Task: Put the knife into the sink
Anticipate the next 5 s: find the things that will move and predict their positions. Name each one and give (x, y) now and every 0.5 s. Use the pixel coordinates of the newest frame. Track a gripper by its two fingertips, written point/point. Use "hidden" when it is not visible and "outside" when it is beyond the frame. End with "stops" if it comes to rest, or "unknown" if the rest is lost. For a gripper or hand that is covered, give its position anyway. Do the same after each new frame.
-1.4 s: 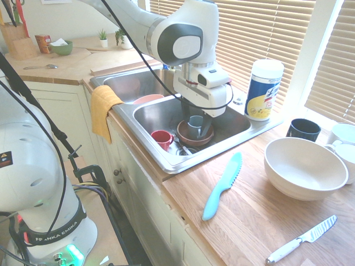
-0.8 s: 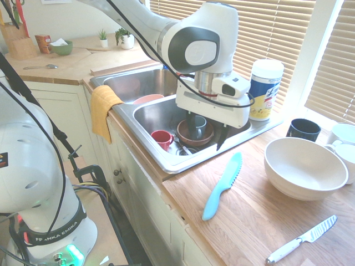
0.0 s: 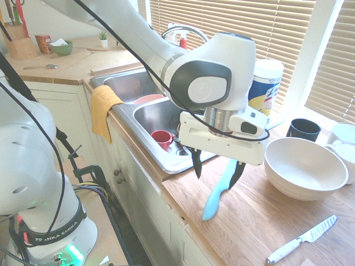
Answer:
light blue plastic knife: (223, 185) (223, 185) (223, 185) (223, 185) (221, 185) (219, 184) (227, 166) (227, 141) (215, 108) (189, 93) (198, 121)
gripper: (230, 185)/(201, 175) (230, 192)/(201, 181) (230, 193)/(203, 181) (231, 190)/(206, 180) (227, 188)/(211, 181) (222, 185)/(216, 182) (229, 166)/(223, 164) (232, 145)/(226, 144) (216, 105)/(211, 104) (188, 92)/(185, 90) (197, 123)/(195, 121)

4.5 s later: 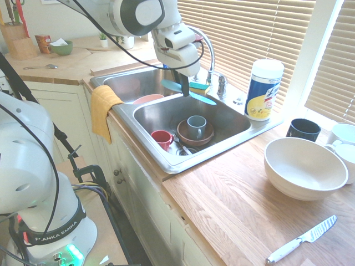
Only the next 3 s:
light blue plastic knife: (187, 92) (198, 123) (195, 132) (196, 135) (196, 143) (195, 148) (194, 152)
gripper: (188, 94)/(186, 92) (197, 124)/(195, 122) (193, 131)/(191, 129) (195, 135)/(193, 133) (193, 143)/(192, 141) (191, 148)/(189, 145) (192, 148)/(187, 143)

